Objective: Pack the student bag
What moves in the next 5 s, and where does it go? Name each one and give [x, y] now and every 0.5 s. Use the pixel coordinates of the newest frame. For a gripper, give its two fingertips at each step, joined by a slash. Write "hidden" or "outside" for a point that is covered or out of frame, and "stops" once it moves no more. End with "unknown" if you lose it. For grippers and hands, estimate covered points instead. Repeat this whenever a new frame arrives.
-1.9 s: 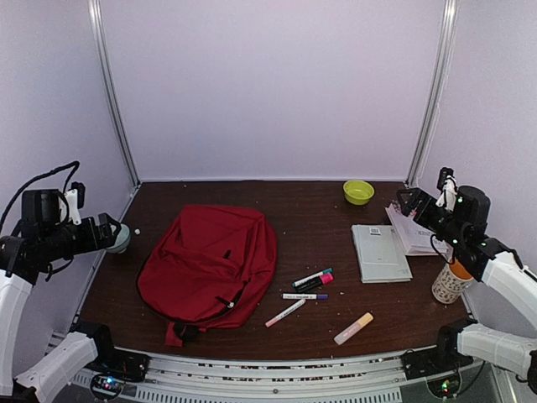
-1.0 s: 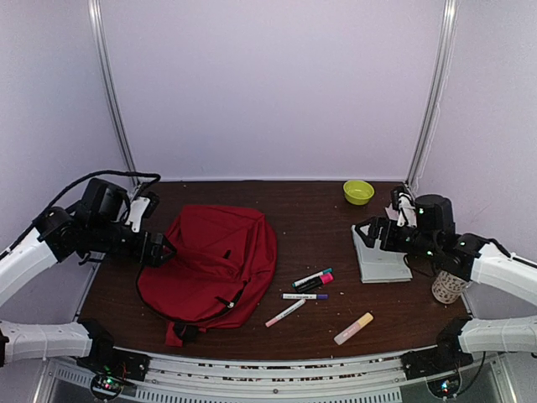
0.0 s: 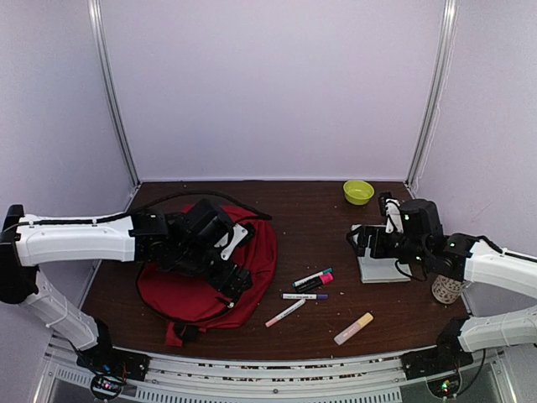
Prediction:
red backpack: [210, 268] [210, 268] [210, 268] [210, 268] [210, 268] [211, 268] [249, 269] [258, 268] stops
white marker with teal cap: [312, 277] [312, 277] [312, 277] [312, 277] [312, 277] [312, 277] [322, 274] stops
white marker with purple cap: [305, 296] [305, 296] [305, 296] [305, 296] [305, 296] [305, 296] [326, 294] [331, 293] stops
white marker with light pink cap: [285, 312] [285, 312] [285, 312] [285, 312] [285, 312] [285, 312] [296, 321] stops
left gripper: [238, 299]/[252, 284] [254, 295]/[271, 278] [253, 297]/[271, 280] [229, 282]/[249, 285] [217, 279]/[244, 286] [228, 283]/[246, 288] [272, 288]/[282, 291] [278, 284]/[285, 284] [272, 273]/[279, 272] [268, 278]/[274, 276] [245, 281]/[259, 267]
right gripper: [357, 254]/[347, 235] [357, 257]/[348, 238] [357, 259]/[347, 241] [356, 261]/[346, 243] [357, 263]/[346, 244] [359, 266]/[349, 247] [367, 271]/[361, 252] [360, 269]/[350, 251] [340, 271]/[325, 252] [325, 276]/[308, 257] [304, 270]/[290, 253]

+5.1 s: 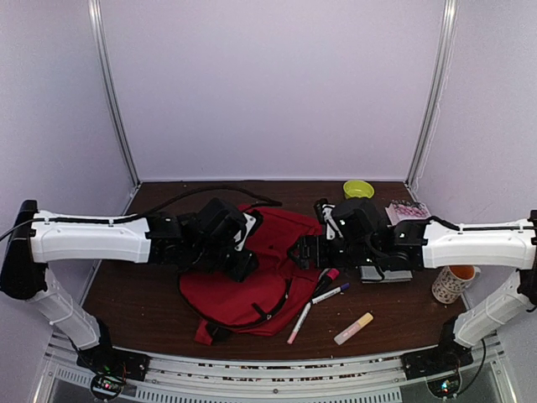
left gripper: [241, 281]/[257, 265] [249, 298]/[261, 286] [258, 316]/[265, 306] [263, 324]/[268, 316] [263, 323]/[267, 316] [263, 322]/[267, 316] [264, 321]/[267, 317] [265, 321]/[268, 317] [264, 322]/[267, 318] [265, 321]/[268, 317] [263, 317]/[265, 313]
right gripper: [301, 269]/[288, 253] [320, 284]/[302, 264] [338, 299]/[317, 275] [348, 307]/[325, 279] stops

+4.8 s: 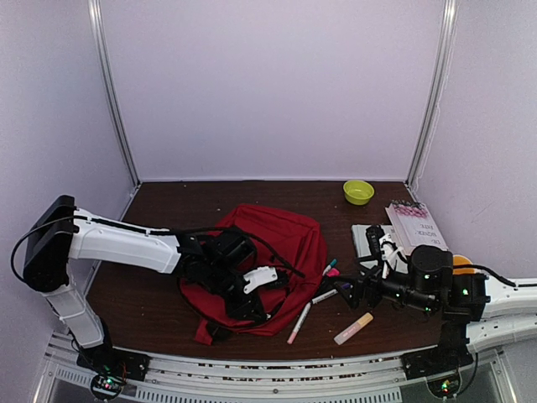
left gripper: [264, 321]/[267, 317] [261, 312]/[264, 309] [260, 311]/[263, 307] [264, 315]/[266, 312] [258, 317]/[260, 315] [251, 319]/[253, 316] [248, 318]/[249, 316] [244, 312]/[246, 309] [233, 311]/[235, 308] [223, 310]/[225, 307] [229, 307]/[231, 304]
right gripper: [352, 307]/[327, 279] [347, 307]/[324, 281] [340, 312]/[318, 286] [339, 312]/[317, 287] [333, 323]/[307, 302] [326, 335]/[296, 319] [298, 335]/[270, 324] [278, 315]/[261, 307] [277, 309]/[268, 303] [277, 305]/[274, 301] [286, 319]/[270, 312]

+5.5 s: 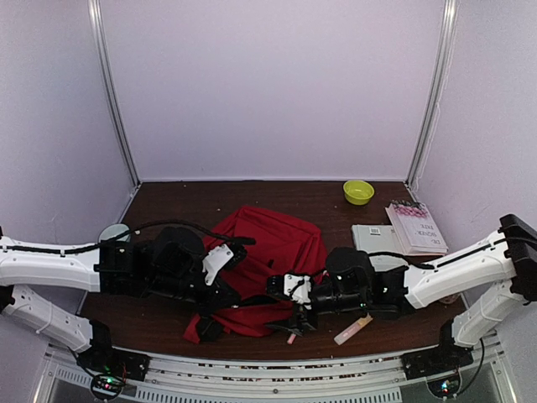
left gripper: [236, 305]/[238, 301] [236, 302]/[238, 298] [223, 301]/[225, 298] [201, 302]/[203, 299] [191, 299]/[193, 296] [198, 293]/[200, 289] [205, 287]/[206, 284] [205, 287]/[206, 283] [205, 286]/[206, 283] [204, 286]/[206, 282] [198, 290]/[200, 286]
right gripper: [295, 334]/[265, 324] [277, 327]/[249, 317] [260, 316]/[249, 310] [256, 312]/[253, 308] [259, 316]/[255, 311] [261, 324]/[244, 311] [258, 332]/[226, 311] [245, 332]/[217, 310] [237, 321]/[220, 307] [234, 315]/[230, 310] [255, 333]/[251, 328]

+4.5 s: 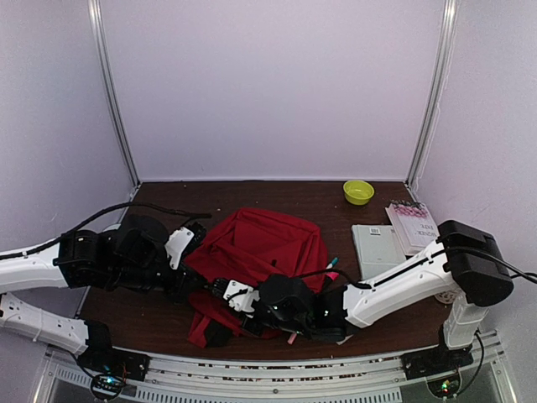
red backpack: [255, 275] [260, 278] [260, 279] [259, 280] [259, 280] [260, 280] [261, 280] [262, 280] [264, 283] [264, 286] [263, 288]
white marker with light pink cap: [299, 323] [304, 322] [308, 324] [310, 325] [310, 325] [310, 325] [310, 325] [310, 325] hidden hidden [328, 327]
left gripper: [205, 285]/[206, 282] [199, 290]/[201, 287] [187, 279]/[189, 276] [184, 271]/[185, 268] [190, 264]/[192, 260] [193, 261]/[194, 257] [195, 258]/[197, 255] [196, 258]/[198, 255] [196, 264]/[197, 260] [193, 271]/[195, 267] [191, 275]/[193, 272]
right gripper: [232, 314]/[228, 309] [254, 333]/[251, 328] [262, 332]/[259, 327] [263, 329]/[251, 318] [250, 327]/[222, 304] [241, 321]/[221, 304] [231, 315]/[221, 306] [228, 316]/[224, 311] [238, 329]/[234, 324] [241, 340]/[238, 335] [243, 347]/[240, 342]

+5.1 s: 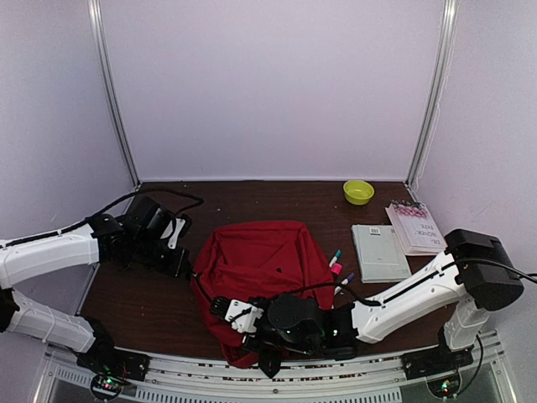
red backpack: [263, 289] [263, 289] [263, 289] [263, 289] [263, 289] [263, 289] [263, 289] [251, 288] [243, 288] stops
left gripper: [190, 276]/[192, 273] [191, 278]/[193, 275] [191, 279]/[192, 275] [190, 280]/[194, 272] [190, 282]/[200, 268] [188, 281]/[199, 265] [188, 286]/[199, 271] [181, 290]/[195, 272] [189, 295]/[210, 279] [211, 309]/[238, 297] [237, 327]/[266, 320]
right gripper: [244, 349]/[241, 344] [246, 351]/[243, 346] [247, 351]/[243, 346] [245, 354]/[220, 334] [263, 350]/[230, 324] [294, 285]/[280, 261] [290, 267]/[285, 247] [263, 256]/[261, 245] [260, 230]/[252, 220] [291, 235]/[281, 221] [336, 266]/[328, 249]

